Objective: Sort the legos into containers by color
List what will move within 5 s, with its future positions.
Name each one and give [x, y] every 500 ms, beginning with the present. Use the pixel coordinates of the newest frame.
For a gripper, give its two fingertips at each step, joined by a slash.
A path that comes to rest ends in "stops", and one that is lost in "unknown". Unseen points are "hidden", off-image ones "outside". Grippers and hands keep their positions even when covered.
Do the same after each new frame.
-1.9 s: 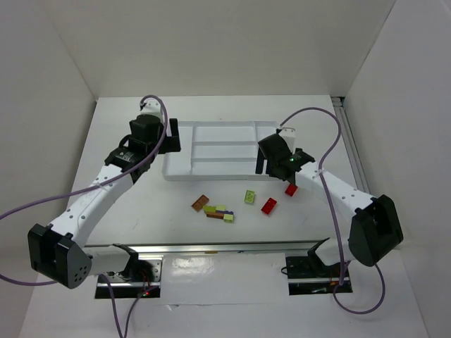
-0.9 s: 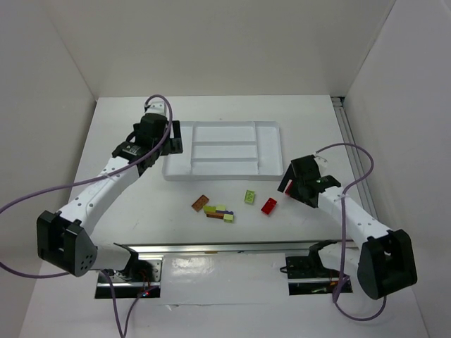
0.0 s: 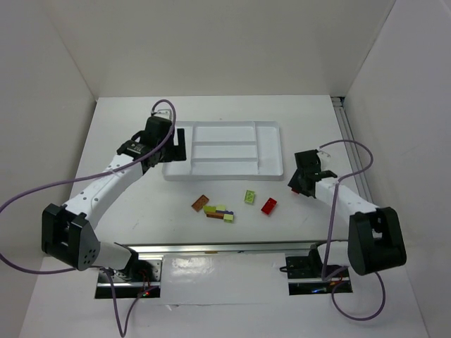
red brick: [297, 188] hidden [271, 142] [267, 148] [267, 148] [267, 148] hidden [261, 149] stops
red brick: [268, 206] [268, 206] [268, 206] [268, 206] [268, 206] [270, 204] hidden [269, 139] stops
robot's left gripper: [159, 154]/[182, 153] [159, 165]/[183, 164] [161, 166]/[184, 164] [163, 167]/[186, 165] [164, 166]/[187, 164] [164, 165]/[187, 162] [157, 167]/[180, 162] [139, 169]/[161, 161] [135, 152]/[152, 141] [146, 146]/[160, 135] [151, 149]/[156, 144]
robot's right gripper: [294, 185]/[302, 189] [281, 144]/[289, 148] [267, 140]/[276, 143] [261, 144]/[279, 148] [261, 200]/[281, 206] [266, 206]/[274, 208] [268, 153]/[276, 155] [265, 138]/[281, 142] [268, 146]/[284, 150] [270, 162]/[291, 167] [269, 166]/[289, 171]

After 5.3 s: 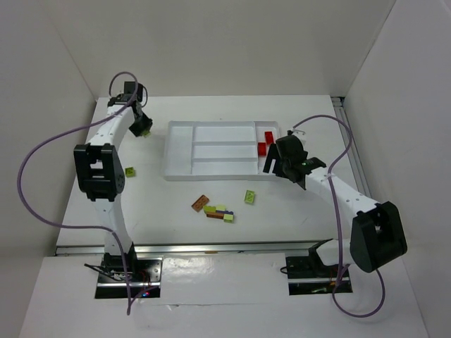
light lime brick: [144, 132] [171, 125] [176, 140] [178, 144] stops
small green square brick: [130, 172] [130, 172] hidden [130, 172] [130, 173] [130, 175] [130, 176] hidden [210, 126] [216, 130] [220, 132]
robot's left gripper: [142, 134]/[148, 130] [175, 131]/[182, 129] [166, 140]/[183, 136] [116, 167]/[132, 154] [122, 182]/[136, 169] [124, 178]/[135, 169] [127, 181]/[134, 175] [151, 141]/[158, 138] [207, 125]/[214, 124] [208, 135]/[224, 132] [187, 113]/[208, 112]
robot's right gripper: [268, 167]/[288, 172] [268, 168]/[289, 173] [269, 169]/[290, 175] [267, 170]/[289, 175] [266, 172]/[287, 176] [265, 172]/[286, 176] [265, 172]/[286, 176] [266, 171]/[288, 176] [276, 165]/[298, 172] [281, 172]/[303, 180] [269, 178]/[291, 184]

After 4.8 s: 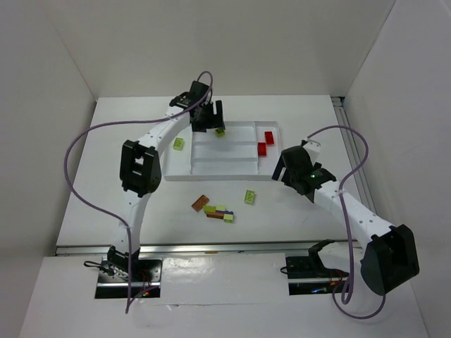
light lime brick: [249, 196] [249, 196] [249, 196] hidden hidden [175, 158] hidden hidden hidden hidden [175, 158]
olive green brick: [209, 209] [209, 209] [209, 209] [209, 209] [209, 209] [209, 209] [209, 209] [209, 209] [209, 209] [213, 209] [217, 182]
long brown plate: [216, 215] [216, 215] [216, 215] [216, 215] [216, 215] [216, 215] [216, 215] [216, 215] [216, 215] [220, 213] [225, 186]
purple plate: [224, 212] [224, 212] [224, 212] [224, 212] [224, 212] [224, 212] [224, 212] [224, 212] [224, 212] [227, 209] [233, 181]
small light lime square brick: [221, 208] [221, 208] [221, 208] [221, 208] [221, 208] [221, 208] [221, 208] [221, 208] hidden [223, 206] [228, 178]
robot's left gripper: [207, 131]/[224, 128] [168, 123]/[190, 121] [165, 135]/[186, 133] [148, 134]/[169, 130] [132, 141]/[152, 132] [140, 152]/[159, 146] [171, 183]/[189, 182] [170, 181]/[187, 179] [195, 202]/[211, 202] [188, 196]/[205, 195] [192, 165]/[211, 163]
robot's right gripper: [279, 174]/[300, 182] [249, 191]/[271, 194] [243, 196]/[256, 197] [223, 173]/[231, 173] [179, 152]/[188, 151] [193, 157]/[209, 154] [220, 199]/[240, 189] [222, 212]/[244, 208] [221, 220]/[240, 217] [229, 217]/[237, 216] [235, 188]/[244, 187]

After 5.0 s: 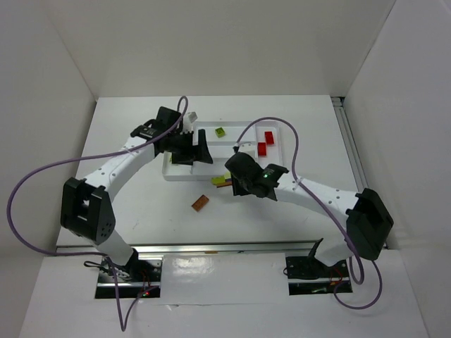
olive green brick: [218, 180] [223, 188] [223, 186] [222, 186] [213, 174] [189, 162] [151, 149] [139, 151] [169, 161] [195, 177] [209, 187]
long brown plate: [225, 184] [232, 190] [232, 188] [231, 187] [221, 174] [197, 161] [157, 147] [145, 149] [176, 159] [202, 176] [216, 187]
purple plate: [233, 179] [239, 185] [238, 182] hidden [229, 167] [202, 152] [159, 135] [145, 136] [179, 148] [210, 167] [225, 180]
small light lime square brick: [228, 176] [233, 182] [233, 179] [233, 178] [226, 167] hidden [149, 133] [142, 136] [174, 147] [204, 165] [220, 177]
robot's left gripper: [194, 164]/[212, 162] [215, 184]/[228, 183] [228, 192]/[238, 192] [234, 189]/[238, 189] [224, 176]/[228, 174] [199, 162]/[205, 160] [153, 142]/[160, 138] [141, 147]/[147, 142] [162, 154]/[168, 150] [211, 184]/[216, 183] [216, 184]/[221, 184]
robot's right gripper: [236, 188]/[245, 186] [244, 191]/[252, 189] [243, 189]/[251, 186] [243, 191]/[251, 189] [245, 190]/[254, 187] [242, 190]/[250, 188] [196, 161]/[203, 158] [172, 159]/[190, 151] [199, 173]/[215, 166] [241, 167]/[258, 169] [231, 174]/[244, 177]

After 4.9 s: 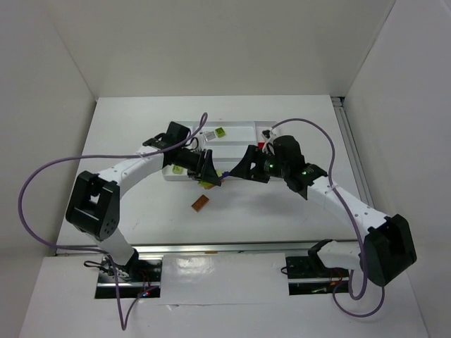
olive green brick: [206, 183] [217, 196] [225, 205] [225, 206] [224, 204] [225, 204] [225, 204] [225, 202] [220, 192] [216, 181] [214, 178]
long brown plate: [214, 184] [224, 196] hidden hidden hidden hidden hidden hidden hidden [223, 175] [223, 176]
purple plate: [222, 176] [232, 190] hidden hidden hidden hidden hidden [236, 191] [232, 179] [228, 167] [226, 164]
small light lime square brick: [217, 173] [228, 188] hidden hidden hidden hidden hidden hidden hidden [221, 163] [221, 163]
robot's left gripper: [216, 184]/[220, 184] [227, 201]/[232, 203] [230, 200]/[237, 203] [225, 196]/[238, 205] [222, 191]/[237, 200] [226, 191]/[239, 198] [229, 192]/[237, 197] [228, 193]/[235, 197] [218, 163]/[222, 164] stops
robot's right gripper: [230, 173]/[243, 176] [254, 173]/[270, 179] [267, 176]/[283, 183] [267, 176]/[284, 183] [268, 178]/[285, 185] [268, 179]/[286, 185] [269, 179]/[286, 185] [269, 179]/[286, 185] [254, 180]/[273, 182] [233, 176]/[244, 173] [219, 180]/[226, 176]

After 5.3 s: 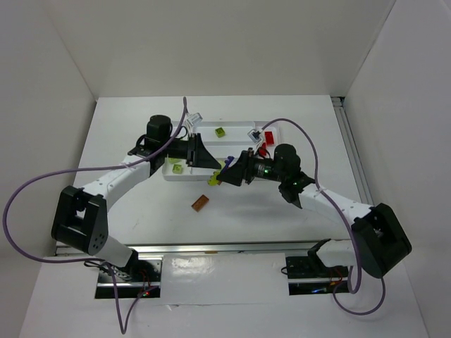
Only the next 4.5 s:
olive green brick: [214, 179] [213, 180] [219, 182] [246, 187] [264, 189] [257, 190] [233, 189] [225, 186] [225, 185] [218, 168]
long brown plate: [223, 177] [222, 178] [227, 180] [252, 185] hidden [265, 188] [240, 185] [233, 182] [233, 182] [246, 174]
purple plate: [226, 164] [224, 163] [223, 162] [220, 182] [232, 206] stops
small light lime square brick: [221, 164] [218, 162] [217, 163] [214, 179] hidden [228, 206] stops
robot's left gripper: [219, 166]/[220, 166] [217, 165]/[218, 165] [215, 164]/[217, 164] [212, 185]/[218, 186] [222, 205]/[232, 209] [214, 182]/[230, 190] [217, 185]/[221, 192] [225, 191]/[227, 198] [228, 187]/[229, 191] [217, 178]/[219, 180]
robot's right gripper: [217, 176]/[223, 173] [217, 175]/[220, 173] [221, 177]/[225, 176] [251, 182]/[259, 182] [267, 184]/[276, 184] [258, 186]/[266, 186] [234, 184]/[239, 181] [227, 182]/[230, 179] [227, 182]/[230, 179] [244, 168]/[250, 167]

